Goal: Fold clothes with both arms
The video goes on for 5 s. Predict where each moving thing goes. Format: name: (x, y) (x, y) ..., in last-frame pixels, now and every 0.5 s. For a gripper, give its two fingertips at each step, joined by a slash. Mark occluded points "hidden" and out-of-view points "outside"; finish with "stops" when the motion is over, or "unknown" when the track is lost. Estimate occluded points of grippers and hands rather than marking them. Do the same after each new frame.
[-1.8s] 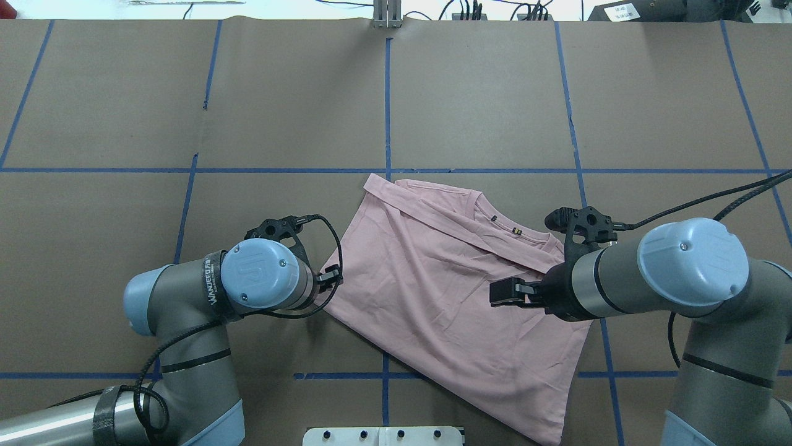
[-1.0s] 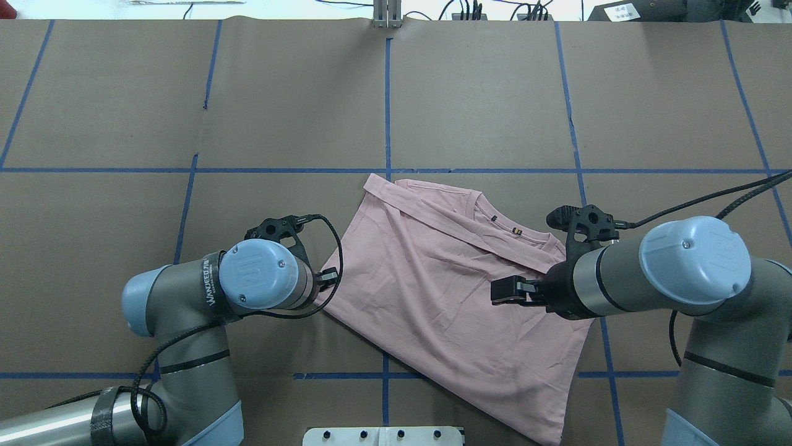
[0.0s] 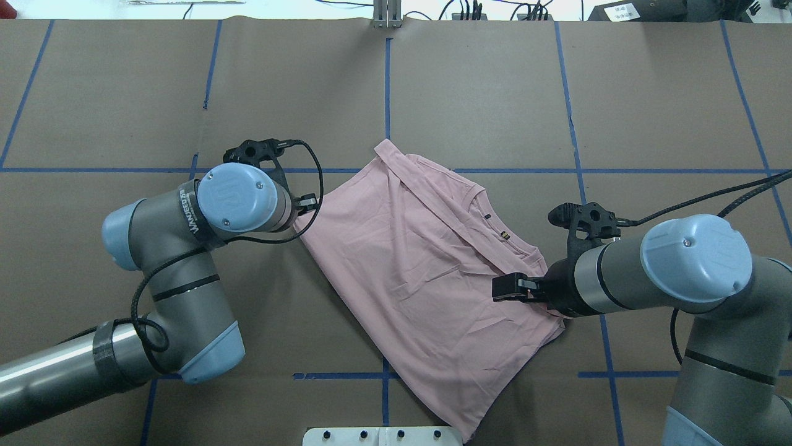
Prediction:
pink shirt: (428, 281) (409, 254) (392, 228) (385, 208) stops
robot's left gripper: (290, 212)/(290, 212) (295, 152)/(296, 152) (314, 103)/(315, 103) (322, 84)/(323, 84) (314, 92)/(333, 86) (264, 145)/(303, 127) (260, 258)/(301, 232) (271, 326)/(311, 296) (275, 327)/(313, 299) (286, 321)/(308, 304) (298, 313)/(299, 312)
robot's right gripper: (495, 295)/(544, 303) (498, 289)/(547, 297) (501, 280)/(550, 289) (503, 275)/(552, 284) (500, 264)/(548, 274) (499, 261)/(547, 271) stops

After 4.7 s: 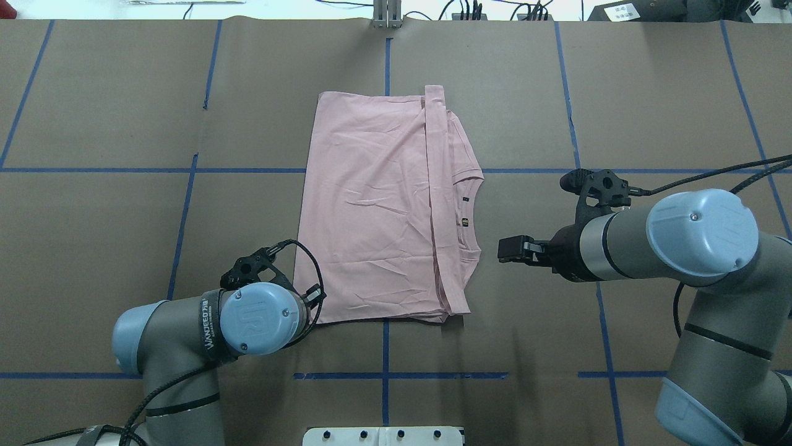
robot's right gripper: (502, 256)/(550, 266) (502, 256)/(550, 266) (500, 258)/(548, 269) (457, 253)/(500, 274) (442, 272)/(482, 299) (435, 287)/(476, 313) (430, 288)/(469, 313) (435, 290)/(467, 310) (441, 294)/(460, 306) (447, 295)/(449, 296) (439, 289)/(441, 291)

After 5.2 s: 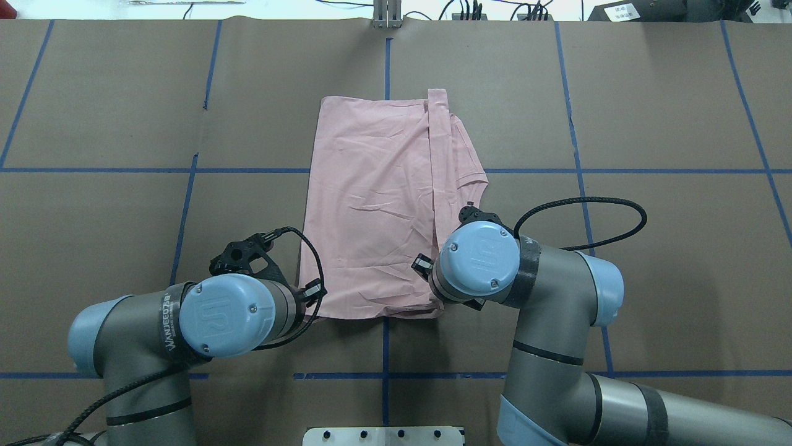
pink shirt: (390, 209) (390, 235) (390, 269) (395, 241) (396, 234) (394, 209) (405, 188) stops
robot's left gripper: (300, 306)/(301, 305) (298, 329)/(298, 328) (297, 367)/(298, 366) (298, 305)/(299, 304) (300, 269)/(301, 268) (306, 189)/(306, 189) (276, 123)/(301, 108) (260, 114)/(299, 93) (222, 91)/(265, 74) (203, 84)/(247, 68) (200, 88)/(244, 71)
robot's right gripper: (440, 288)/(442, 289) (445, 317)/(447, 318) (446, 345)/(448, 346) (454, 296)/(456, 297) (450, 259)/(452, 260) (437, 173)/(438, 174) (440, 128)/(454, 137) (443, 87)/(477, 111) (456, 77)/(495, 95) (439, 109)/(483, 119) (429, 150)/(474, 143)

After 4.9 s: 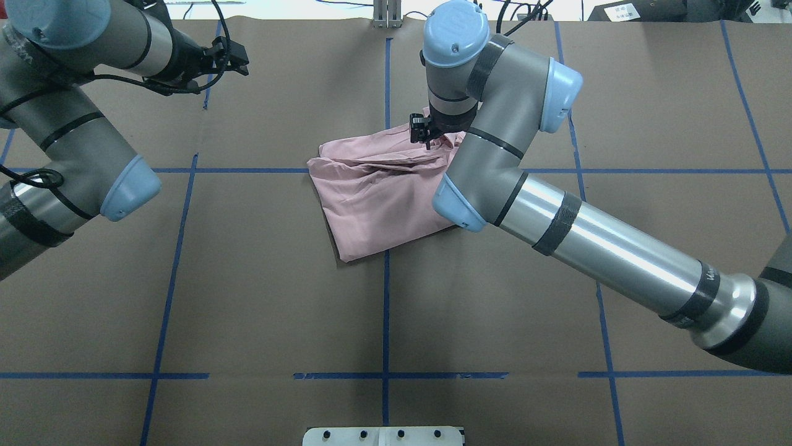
robot's left gripper: (200, 87)/(244, 71) (199, 89)/(243, 72) (196, 92)/(240, 75) (195, 93)/(239, 76) (195, 91)/(239, 74) (176, 80)/(221, 65) (50, 67)/(99, 66) outside outside outside outside
robot's right gripper: (429, 147)/(474, 141) (427, 174)/(469, 160) (437, 174)/(477, 158) (448, 146)/(487, 131) (488, 83)/(529, 69) (614, 63)/(658, 51) (777, 82)/outside outside outside outside outside

